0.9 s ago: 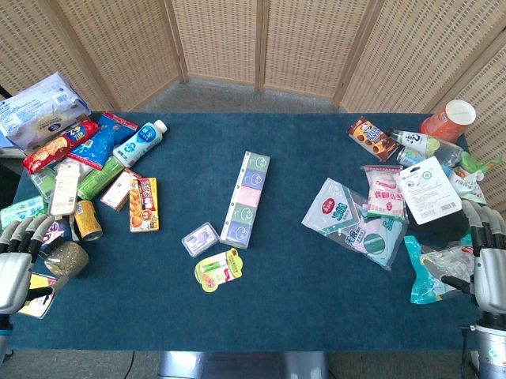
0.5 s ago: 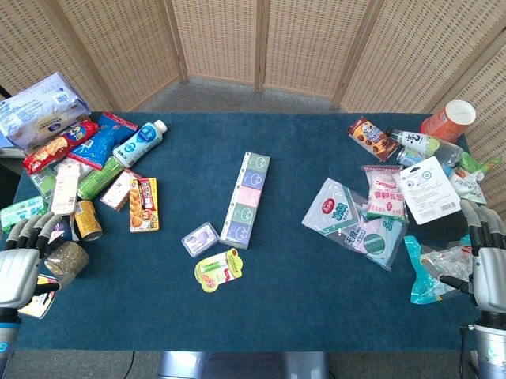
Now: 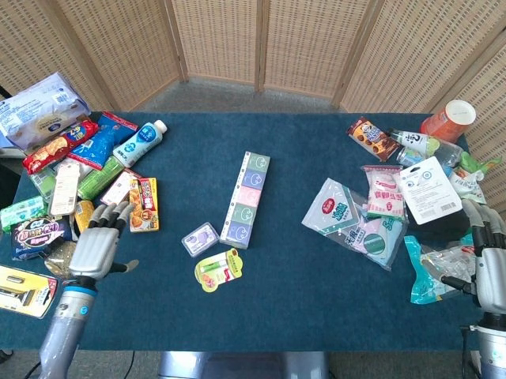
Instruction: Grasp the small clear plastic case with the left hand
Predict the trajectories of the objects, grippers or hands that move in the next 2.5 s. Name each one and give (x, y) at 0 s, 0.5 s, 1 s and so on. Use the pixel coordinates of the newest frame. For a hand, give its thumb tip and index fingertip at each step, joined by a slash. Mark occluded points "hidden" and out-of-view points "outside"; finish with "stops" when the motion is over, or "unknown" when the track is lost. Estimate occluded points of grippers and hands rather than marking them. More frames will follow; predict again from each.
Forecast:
small clear plastic case: (200, 239) (200, 239) (200, 239) (201, 238) (198, 228) (179, 202)
left robot hand: (137, 261)/(133, 205) (199, 265)/(201, 211) (206, 257)/(207, 207) (212, 253)/(214, 208) (213, 239)/(210, 203) (197, 213)/(189, 177)
right robot hand: (426, 264)/(463, 200) (431, 264)/(471, 199) (434, 263)/(476, 197) stops

